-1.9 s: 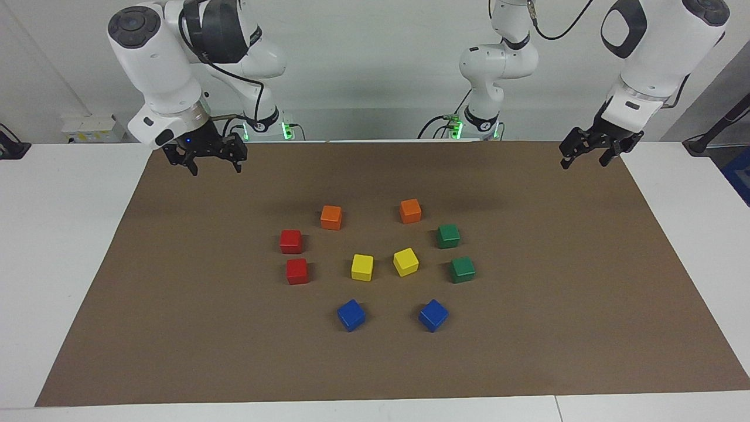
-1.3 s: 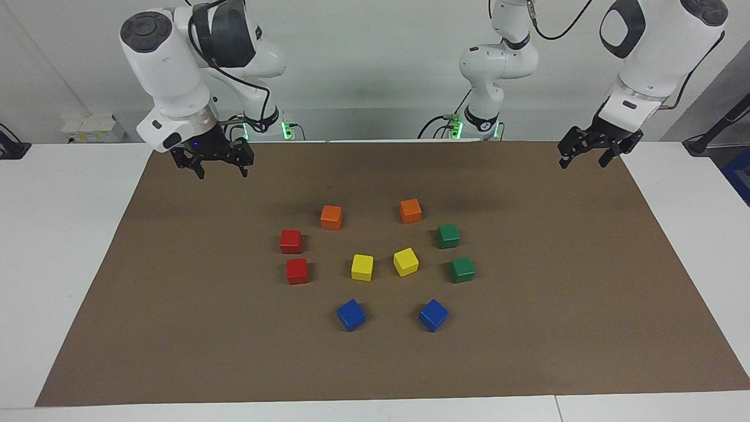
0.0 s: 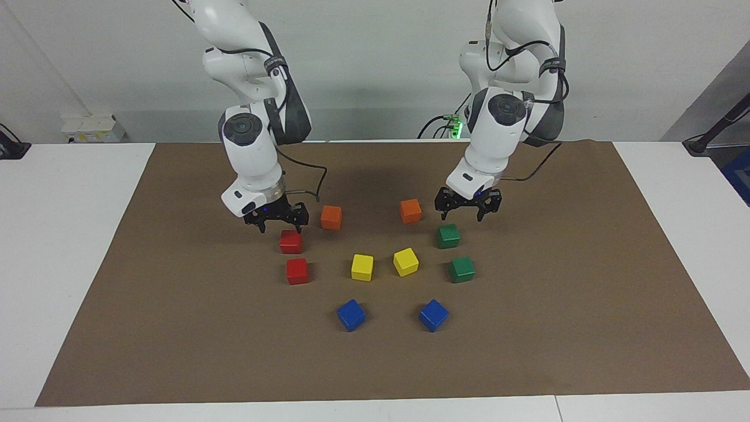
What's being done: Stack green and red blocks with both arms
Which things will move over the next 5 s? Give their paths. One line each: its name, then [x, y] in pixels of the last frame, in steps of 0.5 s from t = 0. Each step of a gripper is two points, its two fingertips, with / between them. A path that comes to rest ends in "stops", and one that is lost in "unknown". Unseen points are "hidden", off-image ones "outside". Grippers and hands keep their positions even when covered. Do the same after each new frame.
red block: [291, 241] [291, 241] [291, 241] [285, 242] [249, 249] [217, 257] stops
green block: [448, 236] [448, 236] [448, 236] [448, 236] [448, 236] [472, 229] [527, 214] [579, 201] [571, 214] [569, 227] [567, 229]
robot's left gripper: [444, 219]/[477, 220] [440, 230]/[472, 230] [434, 236]/[465, 235] [431, 238]/[460, 237] [437, 239]/[454, 238] [446, 238]/[463, 237] [527, 209]/[545, 206] [567, 204]/[585, 203] [555, 221]/[572, 219] [558, 228]/[575, 227] [557, 231]/[573, 230]
robot's right gripper: [263, 232]/[297, 233] [264, 236]/[297, 237] [270, 238]/[301, 238] [276, 239]/[298, 239] [242, 244]/[262, 242] [200, 257]/[221, 254] [205, 257]/[224, 254] [204, 255]/[224, 253] [203, 256]/[222, 254] [196, 256]/[228, 252] [186, 237]/[223, 233]

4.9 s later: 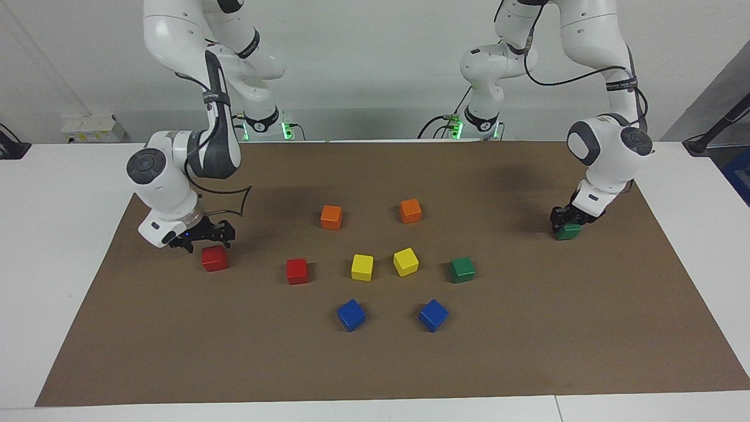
red block: [298, 271] [298, 271] [298, 271] [298, 271] [298, 271] [269, 260] [232, 251] [206, 251] stops
green block: [462, 270] [462, 270] [462, 270] [462, 270] [462, 270] [462, 270] [462, 270] [463, 270] [490, 256] [520, 243] [594, 217]
robot's left gripper: [557, 231]/[573, 230] [552, 230]/[576, 229] [568, 224]/[599, 224] [525, 230]/[561, 229] [473, 254]/[506, 254] [460, 273]/[493, 272] [448, 275]/[480, 273] [452, 276]/[473, 275] [463, 270]/[482, 269] [549, 227]/[569, 226] [586, 224]/[603, 222]
robot's right gripper: [186, 241]/[222, 237] [225, 242]/[263, 240] [264, 263]/[299, 260] [277, 270]/[312, 267] [282, 272]/[313, 269] [270, 258]/[291, 257] [204, 250]/[226, 247] [188, 247]/[210, 244] [196, 251]/[217, 247] stops

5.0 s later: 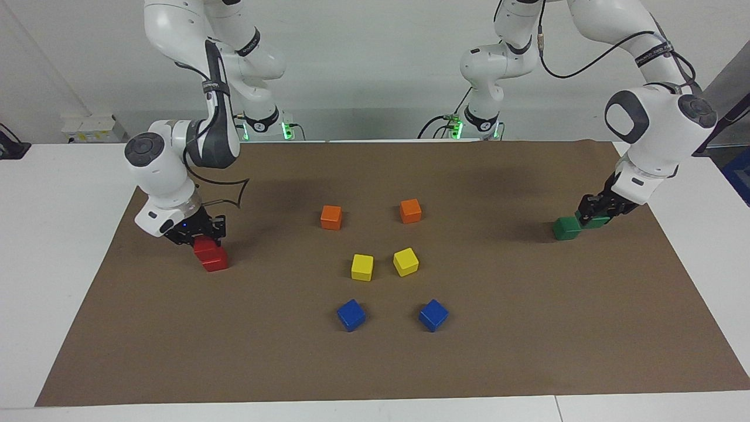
green block: [595, 217] [587, 217] [582, 219] stops
robot's left gripper: [587, 223]/[605, 222] [576, 224]/[594, 222] [572, 227]/[589, 225] [572, 227]/[589, 226] [571, 227]/[589, 226] [567, 225]/[597, 224] [581, 219]/[614, 218] [584, 201]/[619, 199] [588, 178]/[623, 175] [578, 168]/[615, 167] [579, 163]/[615, 161]
robot's right gripper: [197, 247]/[217, 244] [196, 248]/[217, 245] [197, 249]/[217, 246] [197, 249]/[217, 245] [197, 249]/[217, 245] [197, 249]/[217, 245] [195, 251]/[218, 247] [188, 250]/[224, 244] [183, 229]/[221, 223] [172, 185]/[215, 180] [169, 178]/[212, 173]

